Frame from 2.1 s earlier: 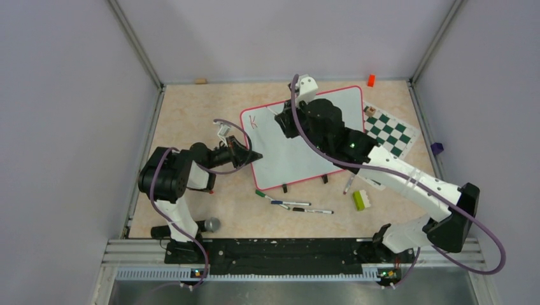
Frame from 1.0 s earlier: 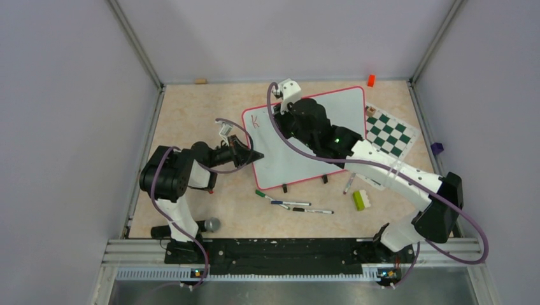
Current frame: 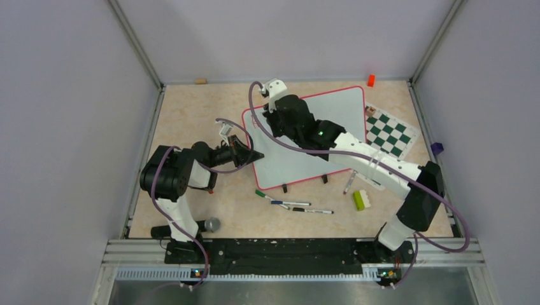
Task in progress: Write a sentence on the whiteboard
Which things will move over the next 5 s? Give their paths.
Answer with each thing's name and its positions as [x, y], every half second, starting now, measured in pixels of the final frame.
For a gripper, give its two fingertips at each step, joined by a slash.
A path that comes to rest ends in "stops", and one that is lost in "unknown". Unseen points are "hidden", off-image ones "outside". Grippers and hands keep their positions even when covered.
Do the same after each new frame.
robot's right gripper: [269, 119]/[270, 119] [268, 120]/[269, 119] [268, 120]/[269, 120] [268, 119]/[269, 118] [269, 124]/[270, 123] [269, 126]/[271, 125] [271, 131]/[272, 130] [272, 130]/[273, 129] [274, 124]/[275, 123] stops

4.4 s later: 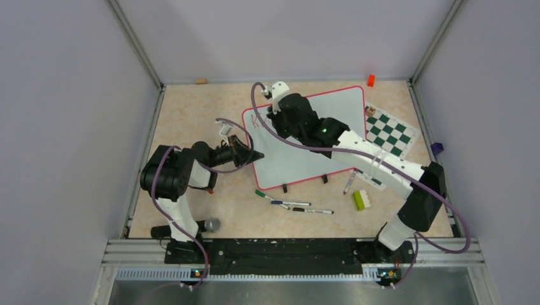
white marker with red tip: [271, 116] [270, 117] [270, 119] [268, 117] [267, 115] [270, 113] [274, 112] [277, 110] [313, 83] [371, 117] [331, 160]
robot's right gripper: [275, 123]/[276, 122] [274, 124]/[275, 123] [274, 128]/[275, 127] [273, 127]/[274, 126] [272, 125]/[273, 124] [274, 123]/[275, 122] [279, 119]/[280, 119] [282, 126]/[284, 126] [297, 76]/[298, 75] [357, 132]/[358, 131] [335, 157]/[336, 156]

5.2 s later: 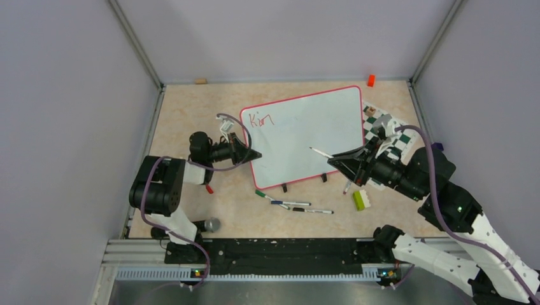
white marker with red tip: [330, 157] [328, 155] [325, 153] [319, 152] [309, 151] [316, 142] [312, 149] [294, 127] [287, 120] [282, 116] [281, 115]
robot's right gripper: [330, 157]/[331, 156] [332, 158]/[333, 157] [328, 156]/[330, 155] [319, 149]/[320, 148] [308, 149]/[309, 148] [316, 141]/[318, 141] [311, 149]/[313, 149] [292, 125]/[293, 125] [284, 119]/[286, 119] stops

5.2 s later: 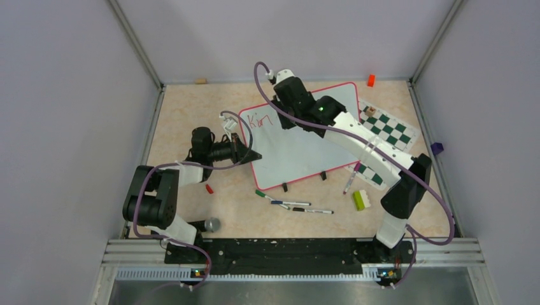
robot's right gripper: [283, 119]/[284, 118] [281, 118]/[282, 117] [278, 122]/[280, 122] [282, 125]/[283, 125] [280, 117]/[282, 116] [279, 112]/[280, 111] [283, 121]/[284, 120] [285, 124]/[286, 123] [291, 120]/[292, 120] [294, 124]/[295, 123] [291, 120]/[293, 120]

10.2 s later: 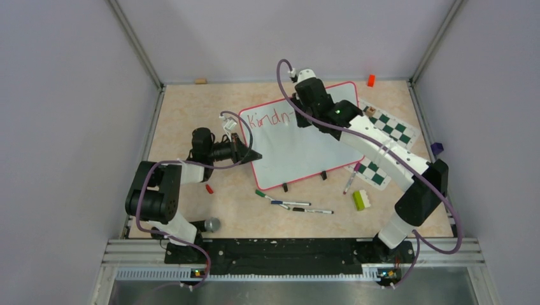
white marker with red tip: [296, 112] [296, 112] [294, 110] [298, 117] [305, 111] [307, 108] [305, 109] [304, 110] [306, 113] [309, 113] [313, 110]
robot's right gripper: [299, 116]/[301, 115] [298, 111]/[300, 111] [296, 115]/[297, 114] [301, 123]/[302, 122] [307, 115]/[309, 114] [309, 111]/[311, 111] [306, 112]/[308, 112] [303, 115]/[304, 114] [308, 115]/[309, 115] stops

